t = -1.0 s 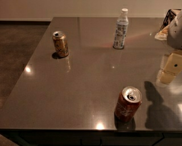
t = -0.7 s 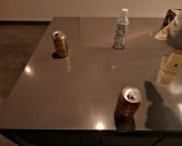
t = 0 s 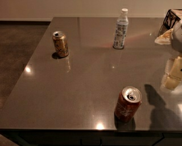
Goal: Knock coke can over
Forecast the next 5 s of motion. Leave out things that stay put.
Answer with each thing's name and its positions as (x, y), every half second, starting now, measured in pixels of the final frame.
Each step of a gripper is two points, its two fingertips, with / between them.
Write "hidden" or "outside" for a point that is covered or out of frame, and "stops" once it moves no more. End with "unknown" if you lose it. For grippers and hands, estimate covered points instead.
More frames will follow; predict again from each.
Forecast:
red coke can: (128, 104) (128, 104) (128, 104) (128, 104) (128, 104) (128, 104) (127, 102) (124, 91) (121, 80) (119, 73) (117, 68)
robot gripper: (155, 42)/(164, 90) (149, 55)/(165, 109) (141, 68)/(160, 127) (133, 72)/(150, 133) (125, 76)/(140, 138) (122, 80)/(129, 124) (120, 86)/(122, 111) (117, 76)/(120, 100) (114, 67)/(118, 89) (112, 62)/(117, 82) (113, 59)/(114, 76)

